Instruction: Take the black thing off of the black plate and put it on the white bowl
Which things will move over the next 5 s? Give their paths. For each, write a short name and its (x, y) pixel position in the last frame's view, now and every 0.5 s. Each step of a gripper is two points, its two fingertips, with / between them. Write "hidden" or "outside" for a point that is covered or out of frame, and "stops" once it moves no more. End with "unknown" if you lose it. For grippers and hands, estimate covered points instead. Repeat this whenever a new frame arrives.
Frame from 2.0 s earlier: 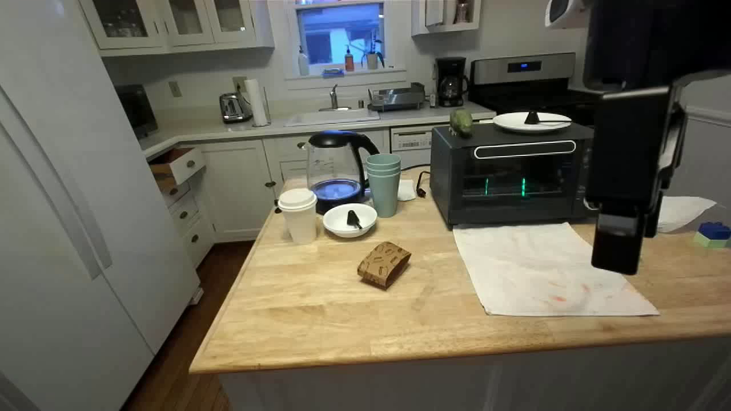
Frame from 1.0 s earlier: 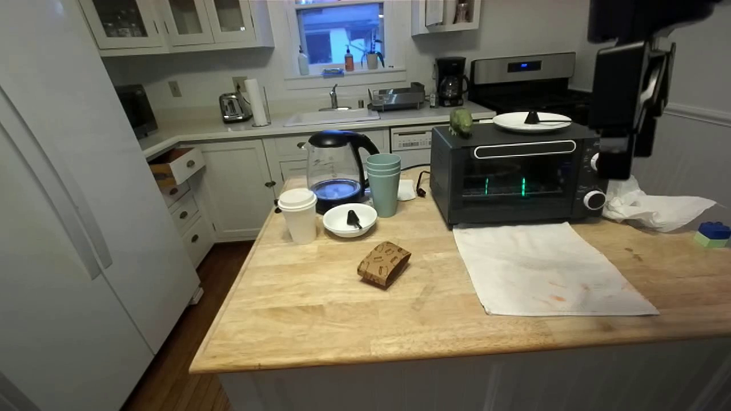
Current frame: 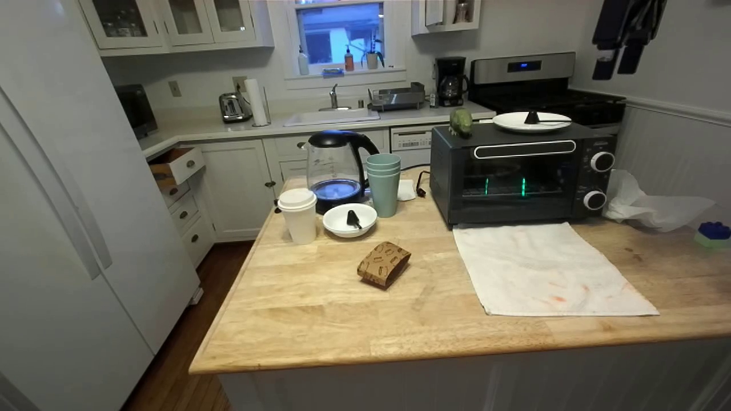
black plastic utensil: (540, 119) (540, 119) (540, 119) (540, 119) (540, 119) (540, 119) (540, 119) (539, 118) (534, 112) (507, 93) (476, 73)
gripper: (626, 73)/(602, 79) (625, 73)/(601, 80) (612, 78)/(592, 85) (592, 90)/(577, 98) (573, 106)/(558, 112) (567, 111)/(554, 115) (559, 117)/(551, 120) (558, 121)/(553, 123) (551, 119)/(549, 119) (540, 77)/(537, 77) (497, 72)/(493, 72)

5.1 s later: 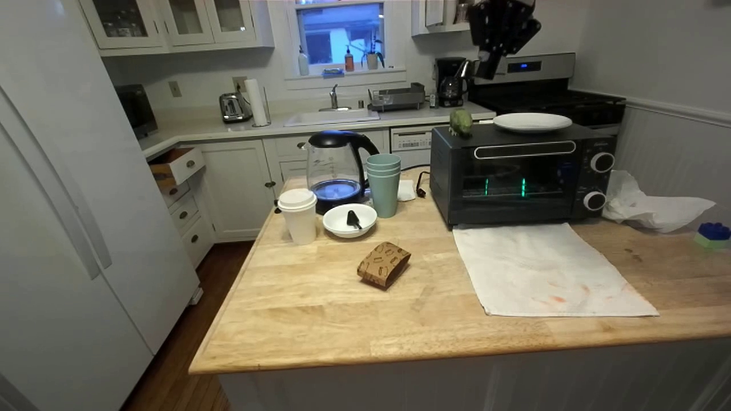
black plastic utensil: (472, 71) (428, 115) (420, 129) (413, 139) (380, 178) (361, 197) (359, 203) (358, 210) (356, 215) stops
gripper: (488, 78)/(484, 77) (440, 126)/(436, 126) (434, 140)/(430, 140) (428, 149)/(424, 149) (392, 186)/(388, 187) (370, 201)/(366, 202) (361, 208)/(357, 209) (360, 214)/(357, 215) (362, 221)/(358, 222) stops

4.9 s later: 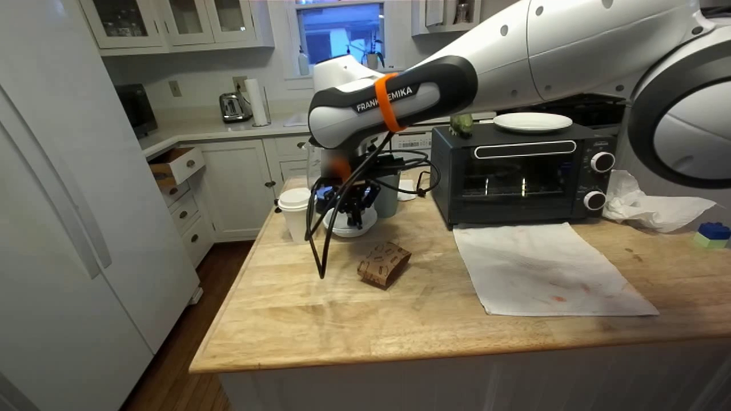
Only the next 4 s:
black plastic utensil: (356, 217) (356, 218) (355, 218) (318, 219) (174, 223) (301, 221) (361, 219) stops
gripper: (360, 221)/(356, 222) (364, 219)/(349, 222) (368, 205)/(334, 211) (390, 206)/(355, 217) (394, 204)/(361, 215) (392, 206)/(358, 217) (392, 169)/(355, 180) (380, 97)/(339, 104) (382, 41)/(339, 43)

